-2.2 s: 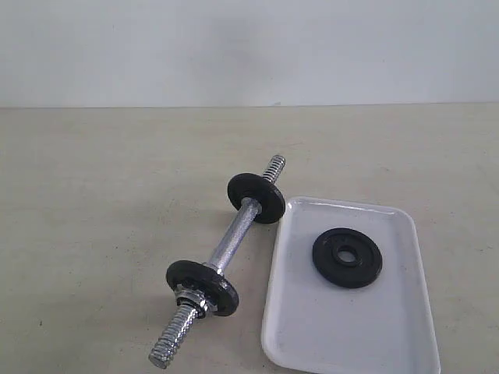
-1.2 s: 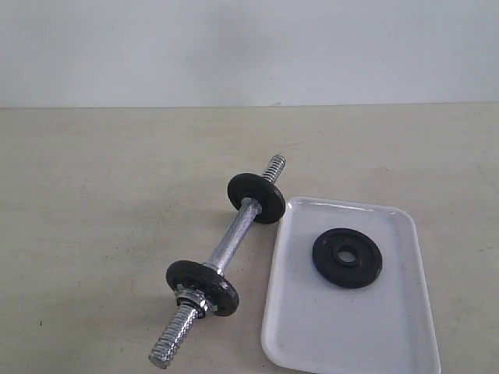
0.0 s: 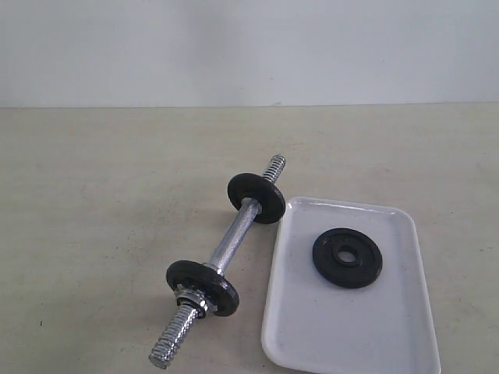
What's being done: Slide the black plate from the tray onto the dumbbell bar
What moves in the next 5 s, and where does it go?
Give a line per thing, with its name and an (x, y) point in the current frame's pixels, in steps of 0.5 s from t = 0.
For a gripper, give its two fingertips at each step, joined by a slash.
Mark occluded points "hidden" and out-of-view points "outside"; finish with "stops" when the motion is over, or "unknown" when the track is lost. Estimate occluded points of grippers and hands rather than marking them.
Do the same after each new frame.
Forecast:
robot's left gripper: outside outside outside outside outside outside (11, 20)/(13, 23) outside (91, 28)/(93, 30) (223, 149)/(226, 151) (233, 169)/(288, 181)

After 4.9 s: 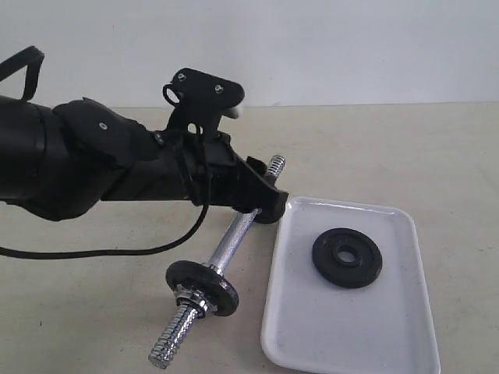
chrome dumbbell bar with plates: (224, 252) (224, 252) (224, 252) (223, 252) (222, 250) (212, 238) (203, 233) (199, 229) stops
robot's left gripper: (240, 170)/(276, 186) (236, 191)/(287, 205) (234, 204)/(281, 225) (230, 212)/(276, 236) (231, 223)/(275, 249) (228, 219)/(259, 237) (226, 221)/(240, 231) (227, 221)/(238, 232) (218, 215)/(237, 233) (214, 214)/(236, 236) (221, 227)/(232, 239)

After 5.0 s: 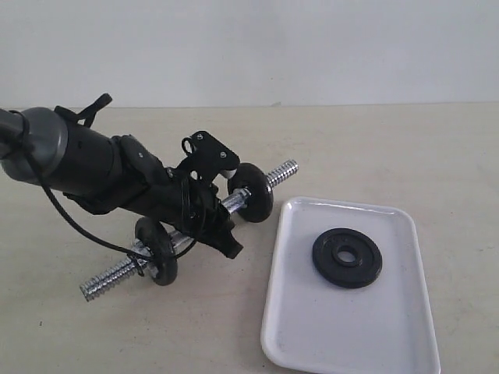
chrome dumbbell bar with plates: (196, 227) (192, 229) (187, 240) (192, 231) (196, 224) (189, 217) (172, 211) (163, 208) stops
robot's left gripper: (221, 227)/(232, 239) (220, 229)/(226, 244) (217, 236)/(220, 253) (218, 224)/(221, 241) (219, 214)/(222, 232) (215, 213)/(218, 230) (186, 199)/(190, 215) stops
robot's right gripper: outside outside outside outside outside (401, 104)/(480, 91) (345, 179)/(418, 154) (318, 241)/(386, 213) (315, 258)/(378, 230) (311, 263)/(373, 240) (306, 261)/(369, 244)

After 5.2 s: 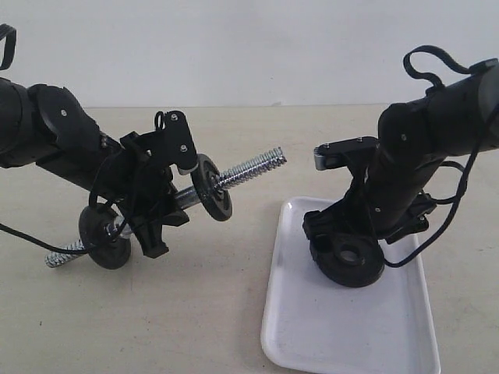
black weight plate: (349, 257) (359, 259) (359, 259) (359, 259) (358, 258) (358, 257) (358, 257) (358, 257) (355, 256) (352, 223) (330, 169)
robot's right gripper: (317, 258)/(383, 243) (321, 268)/(388, 252) (323, 280)/(389, 263) (324, 281)/(390, 264) (325, 273)/(381, 258) (325, 273)/(381, 258) (321, 275)/(386, 258) (327, 276)/(385, 263) (326, 276)/(383, 261) (302, 236)/(352, 229) (303, 161)/(334, 177)

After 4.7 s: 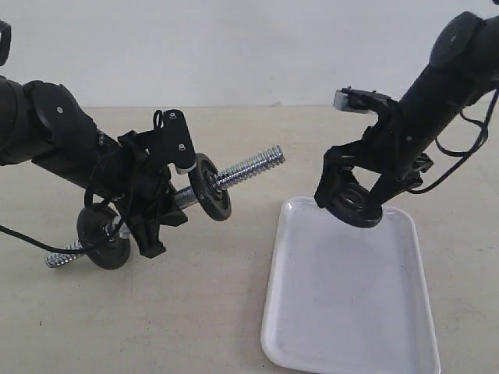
chrome dumbbell bar with plates: (163, 209) (163, 208) (167, 204) (174, 197) (182, 191) (185, 190) (186, 189) (186, 189) (192, 186) (196, 186) (198, 187)
black weight plate: (352, 203) (323, 159) (313, 142) (312, 136) (311, 130) (310, 127) (311, 118) (314, 116) (314, 116) (314, 117) (308, 126)
robot's left gripper: (184, 202)/(188, 218) (184, 203)/(187, 220) (186, 199)/(189, 215) (186, 195)/(190, 211) (203, 180)/(208, 197) (205, 183)/(210, 199) (203, 181)/(209, 197) (204, 181)/(209, 197) (214, 173)/(219, 189) (218, 175)/(223, 192) (220, 177)/(225, 193)
robot's right gripper: (317, 204)/(363, 205) (296, 147)/(325, 166) (289, 129)/(317, 154) (291, 102)/(321, 133) (283, 111)/(315, 140) (282, 108)/(315, 139) (282, 99)/(315, 132) (285, 92)/(318, 125) (285, 93)/(318, 126) (285, 94)/(318, 126) (282, 101)/(317, 132)

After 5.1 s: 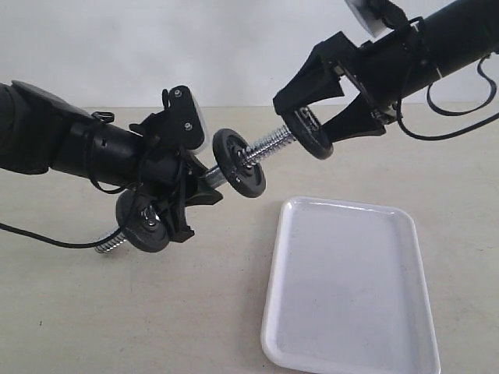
chrome dumbbell bar with plates: (198, 188) (200, 188) (201, 190) (199, 191) (196, 190) (195, 205) (201, 234) (202, 244) (205, 239) stops
black weight plate: (306, 129) (293, 134) (285, 143) (272, 147) (253, 148) (244, 158) (245, 181) (251, 194) (252, 191) stops
robot's left gripper: (220, 178)/(225, 194) (222, 179)/(227, 196) (223, 180)/(227, 196) (224, 182)/(228, 199) (221, 182)/(227, 198) (204, 171)/(217, 177) (228, 214)/(240, 215) (234, 230)/(246, 232) (233, 220)/(246, 221) stops
robot's right gripper: (275, 109)/(311, 137) (262, 121)/(300, 143) (253, 128)/(294, 145) (245, 106)/(289, 126) (249, 9)/(300, 14) (255, 45)/(303, 47) (254, 50)/(301, 52) (254, 52)/(300, 53) (254, 53)/(300, 55) stops

